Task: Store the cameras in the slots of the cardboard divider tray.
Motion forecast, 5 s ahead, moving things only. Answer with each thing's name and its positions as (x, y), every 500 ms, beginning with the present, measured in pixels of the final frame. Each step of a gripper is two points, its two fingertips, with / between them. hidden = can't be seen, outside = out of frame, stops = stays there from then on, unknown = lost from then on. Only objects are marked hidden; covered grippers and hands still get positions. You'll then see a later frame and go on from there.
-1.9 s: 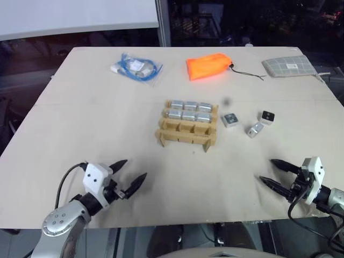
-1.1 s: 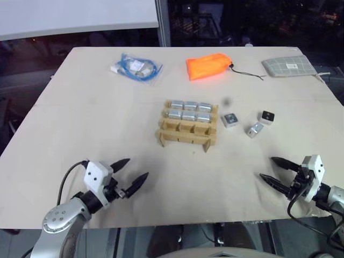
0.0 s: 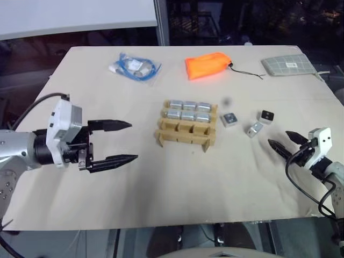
small silver camera: (255, 130) (254, 129) (252, 129) (250, 128) (251, 128) (250, 128) (248, 126) (200, 101) (164, 114) (164, 119) (164, 124)
left gripper: (132, 125)/(138, 156) (135, 119)/(140, 153) (132, 120)/(138, 153) (129, 120)/(135, 153) (131, 124)/(137, 157) (128, 126)/(136, 158) (128, 123)/(136, 155) (120, 116)/(130, 146) (111, 121)/(122, 149) stops
right gripper: (268, 139)/(285, 132) (250, 139)/(266, 128) (255, 137)/(266, 120) (259, 135)/(267, 112) (254, 139)/(250, 116) (246, 135)/(248, 123) (241, 131)/(247, 121) (193, 103)/(203, 94) (161, 118)/(167, 107) (162, 121)/(168, 106) (164, 124)/(169, 105)

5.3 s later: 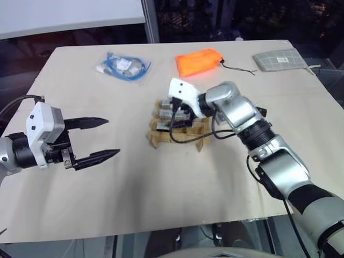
small grey-faced camera: hidden (223, 118) (223, 118) (223, 118) (223, 118) (223, 117) (225, 115) (221, 113) (201, 114) (182, 114) (183, 116)
left gripper: (109, 121)/(120, 150) (117, 117)/(128, 145) (125, 113)/(134, 142) (127, 112)/(137, 141) (127, 114)/(136, 142) (126, 113)/(136, 141) (126, 114)/(136, 142) (135, 114)/(144, 138) (158, 113)/(165, 128) (181, 112)/(186, 118) (181, 112)/(187, 115)
right gripper: (164, 126)/(169, 105) (214, 114)/(227, 99) (237, 115)/(256, 106) (220, 118)/(239, 111) (215, 121)/(234, 113) (215, 122)/(231, 116) (219, 119)/(232, 114) (215, 118)/(227, 110) (197, 122)/(206, 108) (178, 126)/(185, 106) (178, 125)/(185, 105)

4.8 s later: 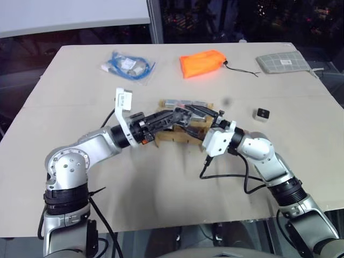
small grey-faced camera: (183, 116) (183, 116) (186, 112) (185, 119) (185, 124) (186, 126) (185, 127) stops
small black-faced camera: (262, 115) (262, 115) (264, 115) (266, 116) (268, 117) (268, 117) (266, 116) (264, 116) (264, 116) (264, 114) (252, 102)
left gripper: (182, 112)/(187, 116) (181, 111)/(187, 114) (182, 106)/(189, 111) (183, 111)/(188, 119) (185, 115)/(185, 125) (188, 118)/(188, 129) (194, 90)/(195, 117) (156, 106)/(161, 132) (153, 105)/(161, 130) (153, 106)/(161, 131) (165, 104)/(175, 124)
right gripper: (178, 125)/(185, 106) (179, 125)/(186, 105) (217, 138)/(230, 115) (239, 149)/(250, 126) (256, 157)/(264, 136) (254, 154)/(263, 133) (261, 138)/(276, 120) (263, 124)/(280, 112) (253, 113)/(272, 106) (254, 116)/(270, 107) (241, 104)/(259, 98)

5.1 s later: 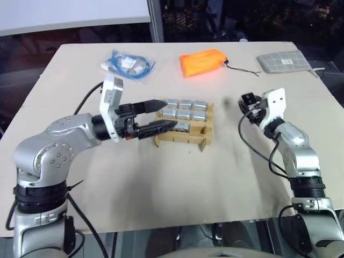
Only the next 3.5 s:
small black-faced camera: (249, 100) (207, 111) (194, 118) (196, 115) (199, 115) (198, 126) (201, 126) (203, 129)
left gripper: (168, 103)/(178, 122) (180, 108)/(188, 112) (189, 113)/(194, 115) (190, 113)/(195, 115) (193, 112)/(199, 117) (196, 118)/(200, 130) (200, 118)/(201, 130) (203, 111)/(198, 131)
right gripper: (239, 102)/(256, 97) (200, 119)/(207, 99) (186, 127)/(189, 104) (195, 132)/(201, 109) (220, 146)/(231, 121) (249, 146)/(258, 124) (244, 151)/(254, 128) (244, 151)/(254, 128)

